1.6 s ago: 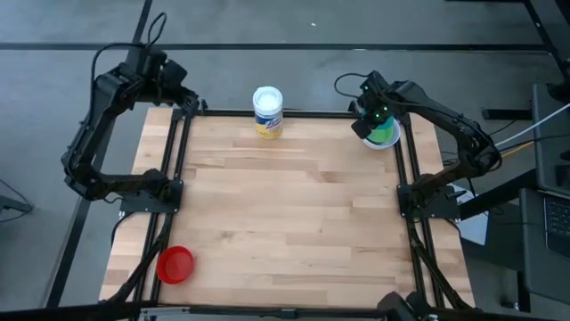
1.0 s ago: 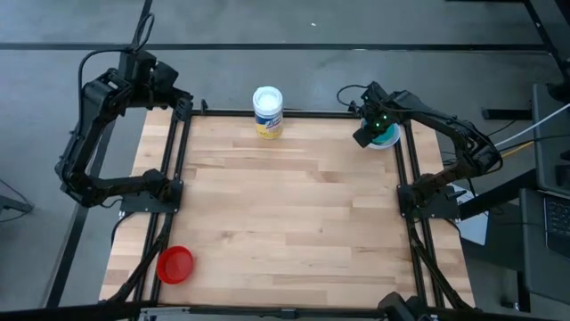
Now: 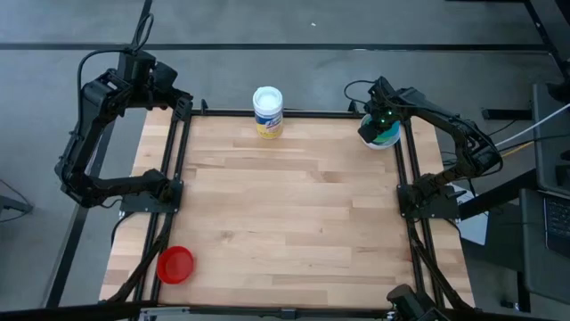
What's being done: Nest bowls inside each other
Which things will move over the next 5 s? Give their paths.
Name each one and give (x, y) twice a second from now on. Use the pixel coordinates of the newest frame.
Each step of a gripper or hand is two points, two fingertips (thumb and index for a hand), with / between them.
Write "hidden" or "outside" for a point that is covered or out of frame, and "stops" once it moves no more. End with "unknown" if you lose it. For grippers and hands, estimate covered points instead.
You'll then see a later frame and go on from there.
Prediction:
teal bowl: (384, 126) (380, 128) (377, 131) (377, 131) (360, 135) (349, 145) (348, 151) stops
human hand: outside outside (425, 129)/(420, 122) (530, 187)/(532, 179) outside outside outside outside outside outside outside
robot's left gripper: (189, 96)/(192, 98) (189, 96)/(192, 98) (189, 96)/(192, 98) (190, 96)/(193, 97) (192, 93)/(194, 95) (195, 90)/(197, 92) (198, 93)/(201, 95) (198, 101)/(201, 103) (199, 105)/(202, 108) (199, 106)/(202, 109) (197, 110)/(200, 112)
robot's right gripper: (373, 131)/(373, 131) (371, 132)/(371, 132) (368, 133)/(371, 130) (366, 133)/(371, 129) (350, 120)/(353, 118) (345, 125)/(349, 122) (332, 152)/(334, 148) (336, 161)/(340, 156) (336, 167)/(339, 163) (335, 167)/(339, 163) (326, 161)/(330, 157)

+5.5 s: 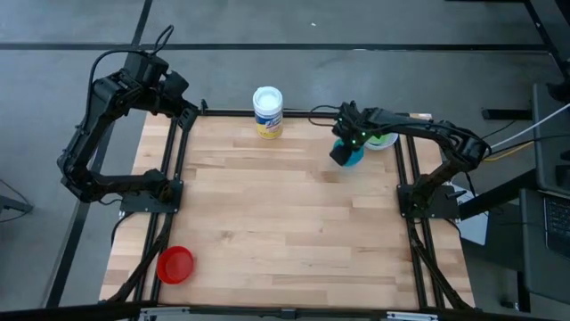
teal bowl: (348, 152) (348, 151) (346, 150) (351, 134) (362, 119) (375, 120) (377, 130) (378, 128) stops
robot's right gripper: (338, 156)/(342, 152) (338, 165)/(342, 161) (339, 163)/(339, 163) (332, 137)/(332, 137) (355, 124)/(355, 124) (366, 125)/(366, 125) (368, 135)/(368, 135) (370, 131)/(370, 131) (366, 131)/(369, 129) (369, 128)/(377, 122) (355, 129)/(361, 126)

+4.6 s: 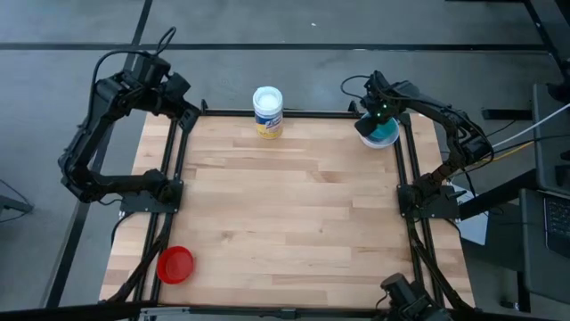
robot's left gripper: (199, 111)/(202, 114) (212, 106)/(214, 108) (227, 146)/(229, 149) (229, 225)/(232, 227) (219, 270)/(223, 273) (200, 277)/(204, 280) (181, 281)/(185, 284) (185, 292)/(190, 295) (182, 280)/(193, 289) (185, 277)/(195, 284) (190, 279)/(190, 279)
robot's right gripper: (367, 129)/(374, 124) (342, 126)/(346, 124) (317, 133)/(315, 128) (317, 154)/(314, 148) (318, 169)/(312, 162) (312, 159)/(309, 153) (312, 159)/(309, 154) (312, 159)/(309, 155) (313, 169)/(309, 165) stops

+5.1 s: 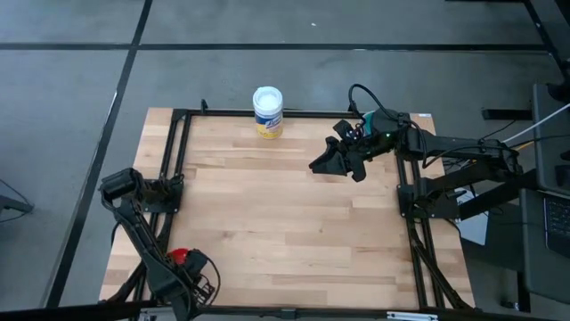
red bowl: (180, 266) (234, 198) (274, 181) (302, 165) (316, 153) (324, 150) (327, 152) (329, 155) (328, 155) (326, 153) (325, 150)
robot's left gripper: (194, 277)/(194, 278) (233, 211)/(233, 211) (245, 197)/(245, 197) (275, 173)/(275, 173) (289, 158)/(289, 158) (294, 156)/(294, 156) (302, 156)/(302, 156) (302, 154)/(302, 154) (303, 151)/(299, 152) (309, 128)/(300, 129) (300, 91)/(295, 93)
robot's right gripper: (313, 171)/(310, 167) (314, 167)/(310, 161) (323, 150)/(316, 143) (345, 154)/(333, 148) (345, 148)/(334, 142) (353, 144)/(339, 137) (359, 140)/(348, 134) (356, 146)/(350, 144) (356, 155)/(356, 155) (373, 169)/(373, 169) (330, 180)/(330, 180)

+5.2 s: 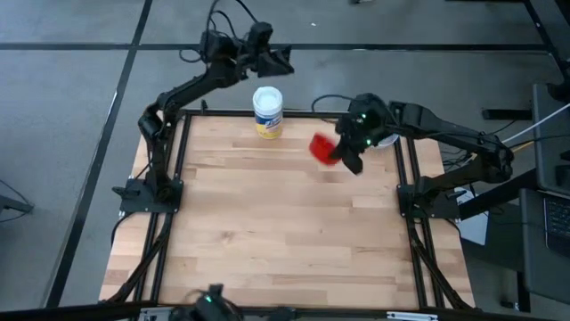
red bowl: (325, 149) (355, 119) (372, 118) (380, 121) (385, 120) (384, 123) stops
robot's left gripper: (293, 73)/(290, 74) (278, 49)/(276, 50) (275, 47)/(273, 48) (278, 50)/(276, 51) (279, 51)/(277, 52) (279, 51)/(277, 52) (279, 51)/(277, 52) (281, 53)/(279, 55) (285, 72)/(284, 73) (231, 88)/(231, 90) (146, 109)/(147, 111)
robot's right gripper: (327, 162)/(327, 162) (357, 118)/(357, 118) (363, 129)/(363, 129) (369, 122)/(369, 122) (374, 120)/(374, 120) (373, 128)/(373, 127) (369, 129)/(374, 126) (356, 128)/(366, 124) (382, 102)/(380, 93) (471, 153)/(468, 141) (487, 151)/(490, 140)

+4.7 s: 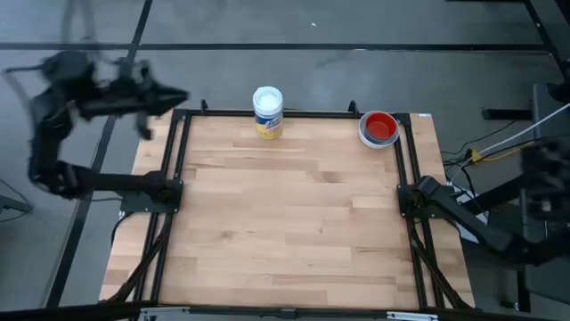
robot's left gripper: (191, 94)/(191, 96) (131, 122)/(132, 124) (192, 140)/(192, 141) (215, 147)/(216, 148) (220, 154)/(220, 156) (228, 160)/(228, 162) (229, 162)/(229, 163) (232, 172)/(232, 174) stops
robot's right gripper: (513, 158)/(513, 145) (441, 128)/(445, 120) (383, 124)/(386, 117) (365, 134)/(368, 127) (361, 143)/(364, 136) (360, 145)/(363, 139) (354, 155)/(355, 148) (344, 170)/(345, 163) (343, 169)/(344, 161) (351, 167)/(353, 161) (358, 167)/(359, 163)

